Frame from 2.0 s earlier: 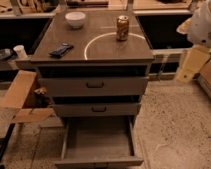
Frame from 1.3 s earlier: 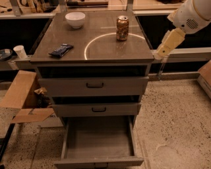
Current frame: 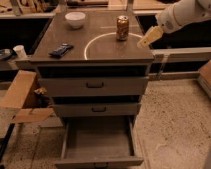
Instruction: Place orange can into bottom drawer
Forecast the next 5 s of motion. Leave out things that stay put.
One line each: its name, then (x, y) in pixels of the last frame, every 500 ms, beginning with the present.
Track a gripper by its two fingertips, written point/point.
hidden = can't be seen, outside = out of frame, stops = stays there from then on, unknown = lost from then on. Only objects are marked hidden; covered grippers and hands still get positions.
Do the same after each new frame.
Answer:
orange can: (123, 28) (123, 28) (123, 28) (123, 28) (123, 28) (123, 28) (123, 28) (123, 28) (122, 28) (123, 26) (124, 23)
robot gripper: (139, 47)/(137, 44) (135, 44)/(134, 40) (132, 40)/(130, 36) (125, 38)/(124, 31) (119, 34)/(119, 25) (115, 32)/(117, 22) (111, 31)/(115, 20) (113, 29)/(116, 20) (116, 27)/(118, 22) (116, 25)/(119, 20) (117, 23)/(120, 17)

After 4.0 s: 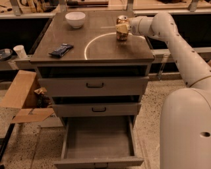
orange can: (122, 28) (123, 26) (124, 23) (123, 30) (124, 41) (124, 48) (123, 55) (124, 68) (125, 95) (123, 106) (120, 114)
robot gripper: (116, 27)/(118, 22) (116, 25)/(119, 20) (117, 23)/(120, 17) (117, 32)/(120, 23) (119, 45)/(121, 31) (119, 52)/(120, 38) (118, 60)/(118, 45) (119, 72)/(119, 58) (119, 98)/(119, 85) (117, 110)/(118, 97) (115, 117)/(116, 105)

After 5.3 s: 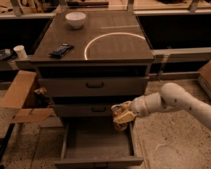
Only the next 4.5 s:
orange can: (119, 118) (118, 128) (118, 132) (117, 133) (117, 135) (116, 137) (116, 138) (113, 140) (109, 144) (108, 145)
robot gripper: (114, 121)/(114, 110) (112, 130)/(112, 121) (112, 133)/(112, 125) (112, 134)/(112, 126) (111, 136)/(112, 129) (111, 138)/(112, 131) (110, 138)/(111, 132) (107, 142)/(108, 135) (104, 145)/(105, 138) (102, 146)/(103, 140)

